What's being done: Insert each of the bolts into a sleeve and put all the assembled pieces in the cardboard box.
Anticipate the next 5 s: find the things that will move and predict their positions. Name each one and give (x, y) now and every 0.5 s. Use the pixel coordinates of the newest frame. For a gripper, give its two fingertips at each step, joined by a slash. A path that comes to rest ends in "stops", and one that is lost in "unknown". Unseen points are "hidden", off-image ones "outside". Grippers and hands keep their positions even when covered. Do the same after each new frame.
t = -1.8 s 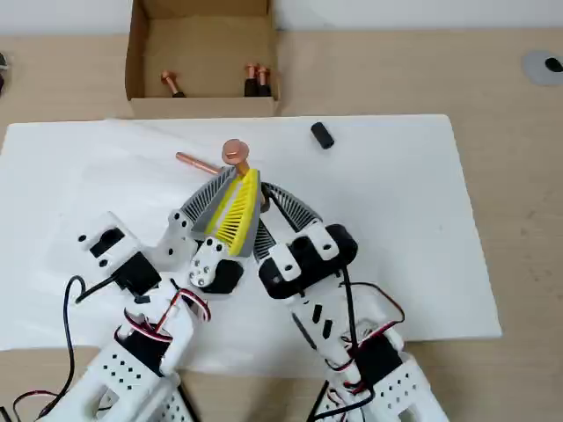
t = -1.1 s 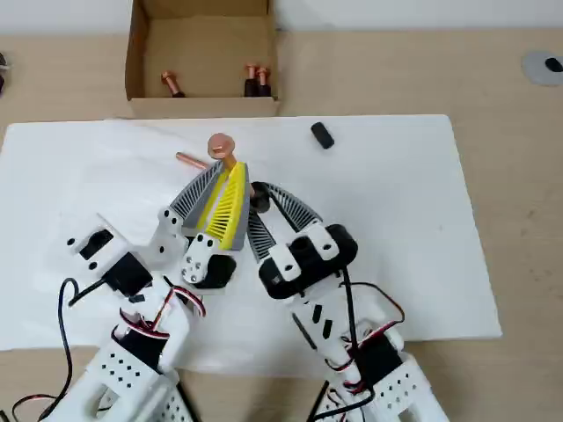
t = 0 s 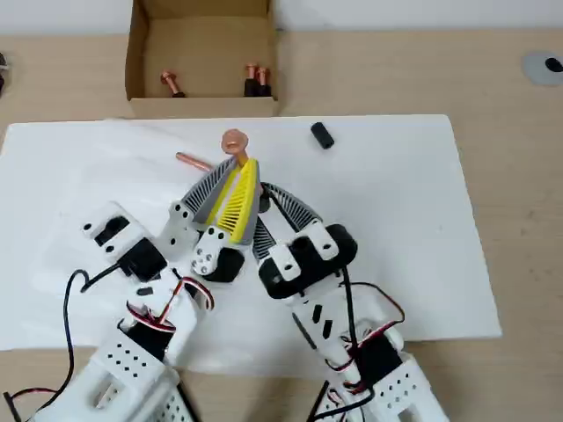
copper bolt: (245, 163) (245, 165) (250, 155) (251, 148) (263, 179) (256, 192) (230, 177) (212, 166) (213, 166) (231, 174) (229, 174)
black sleeve: (259, 197) (259, 198) (262, 197) (264, 196) hidden hidden hidden (264, 193) (274, 178) (275, 178) (281, 174)
left gripper: (236, 157)/(253, 159) (236, 160)/(252, 163) (241, 151)/(257, 154) (242, 145)/(257, 148) (254, 177)/(273, 180) (244, 190)/(267, 192) (214, 177)/(239, 175) (194, 169)/(221, 164) (194, 169)/(224, 163) (209, 178)/(243, 172) (206, 179)/(241, 171)
right gripper: (252, 203)/(264, 183) (252, 203)/(264, 184) (255, 202)/(266, 183) (255, 201)/(267, 181) (252, 202)/(266, 183) (250, 202)/(266, 186) (248, 202)/(266, 186) (252, 195)/(271, 179) (263, 180)/(282, 165) (264, 180)/(283, 165) (269, 175)/(290, 160)

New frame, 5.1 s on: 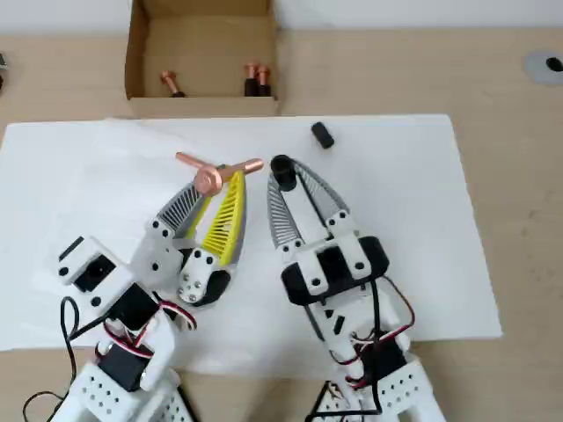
copper bolt: (227, 174) (243, 155) (261, 121) (267, 124) (273, 126) (278, 129) (275, 128) (268, 122) (272, 122) (277, 122) (277, 127)
left gripper: (203, 179)/(239, 171) (221, 158)/(255, 152) (245, 121)/(274, 120) (251, 122)/(277, 123) (256, 122)/(281, 126) (263, 124)/(286, 129) (262, 123)/(283, 128) (254, 119)/(276, 124) (257, 119)/(281, 123) (260, 119)/(285, 122) (260, 123)/(285, 127)

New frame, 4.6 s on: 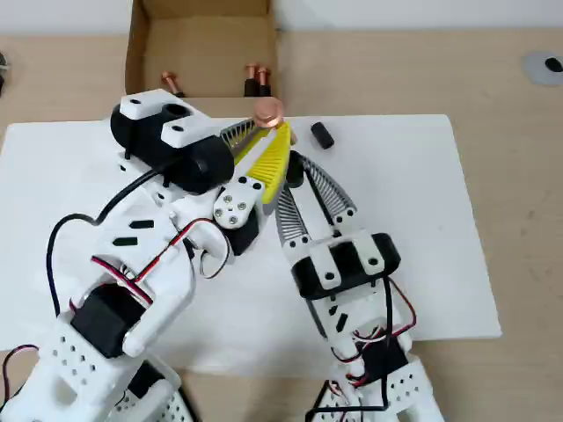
copper bolt: (278, 122) (277, 128) (275, 134) (280, 139) (289, 145) (287, 147) (283, 148) (279, 149) (288, 148) (297, 150) (308, 159)
black sleeve: (293, 169) (293, 169) (293, 169) (293, 169) (294, 170) (293, 170) (292, 170) (290, 171) (294, 169) (299, 168) (310, 175)
left gripper: (260, 119)/(286, 122) (260, 124)/(284, 128) (260, 129)/(283, 134) (265, 134)/(288, 139) (274, 139)/(296, 145) (272, 141)/(295, 147) (269, 142)/(291, 148) (265, 143)/(287, 149) (277, 145)/(296, 150) (271, 147)/(289, 151) (192, 151)/(224, 147)
right gripper: (281, 173)/(302, 156) (281, 173)/(301, 156) (281, 173)/(301, 156) (281, 173)/(302, 157) (282, 173)/(303, 157) (281, 173)/(302, 157) (280, 174)/(300, 157) (279, 174)/(297, 157) (283, 173)/(302, 156) (289, 172)/(308, 156) (300, 177)/(319, 164)

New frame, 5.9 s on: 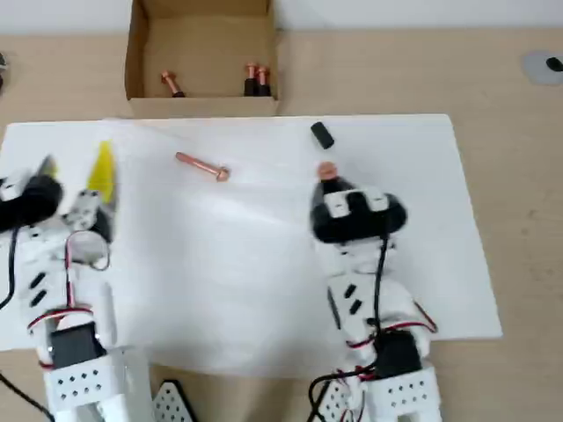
copper bolt: (328, 177) (337, 155) (316, 131) (318, 146) hidden hidden hidden hidden hidden hidden hidden
black sleeve: (331, 187) (340, 165) hidden hidden hidden hidden hidden hidden hidden hidden hidden
left gripper: (50, 156)/(106, 142) (42, 186)/(64, 175) (64, 220)/(87, 211) (80, 243)/(105, 233) (81, 243)/(106, 233) (81, 243)/(106, 233) (81, 243)/(106, 233) (81, 243)/(106, 233) (70, 249)/(94, 238) (59, 255)/(82, 242) (58, 255)/(81, 243)
right gripper: (319, 185)/(339, 178) (328, 164)/(350, 157) (307, 140)/(328, 133) (304, 131)/(325, 123) (304, 106)/(321, 93) (285, 82)/(300, 68) (281, 43)/(301, 34) (250, 56)/(271, 47) (238, 63)/(259, 53) (236, 65)/(259, 55) (235, 66)/(264, 52)

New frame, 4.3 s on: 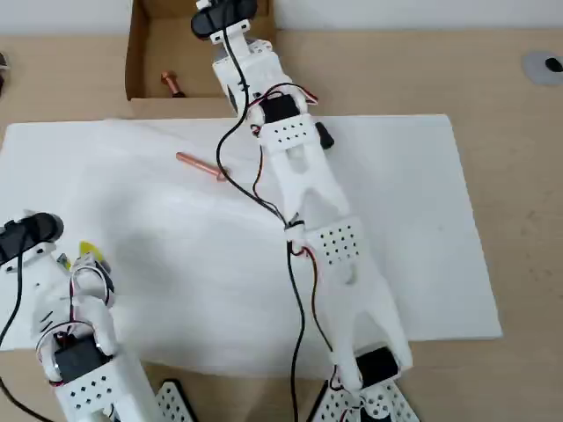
left gripper: (60, 255)/(83, 242) (58, 255)/(81, 243) (58, 255)/(81, 243) (64, 235)/(90, 225) (80, 200)/(112, 183) (114, 188)/(144, 155) (118, 191)/(147, 153) (121, 186)/(150, 150) (122, 192)/(154, 158) (102, 208)/(132, 170) (90, 214)/(118, 174)
right gripper: (237, 65)/(257, 55) (235, 66)/(262, 53) (236, 64)/(265, 51) (260, 96)/(290, 84) (324, 143)/(352, 125) (335, 161)/(357, 134) (322, 157)/(338, 126) (316, 152)/(330, 121) (310, 146)/(332, 123) (306, 142)/(333, 125) (305, 143)/(333, 126)

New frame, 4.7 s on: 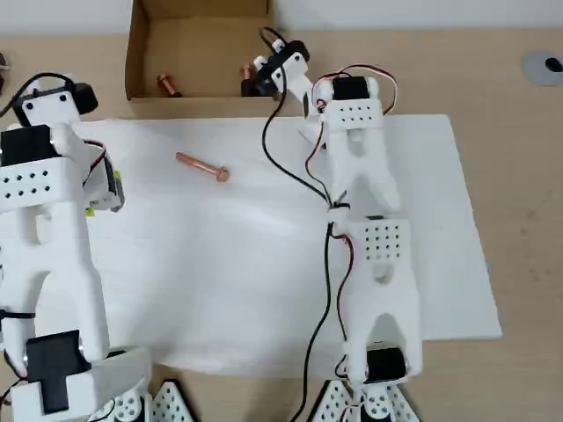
black sleeve: hidden hidden hidden hidden hidden hidden hidden hidden (418, 38) (444, 48) (437, 98)
left gripper: (90, 214)/(118, 174) (90, 214)/(118, 174) (90, 214)/(118, 174) (90, 215)/(118, 174) (90, 215)/(118, 175) (89, 218)/(117, 177) (91, 219)/(121, 181) (115, 226)/(150, 195) (124, 219)/(160, 192) (128, 214)/(160, 184) (154, 203)/(182, 181)
right gripper: (305, 141)/(333, 126) (305, 144)/(333, 127) (305, 147)/(333, 128) (306, 148)/(332, 129) (314, 141)/(331, 130) (314, 141)/(331, 130) (318, 134)/(335, 123) (340, 100)/(359, 89) (397, 54)/(417, 49) (432, 55)/(457, 52) (426, 104)/(450, 102)

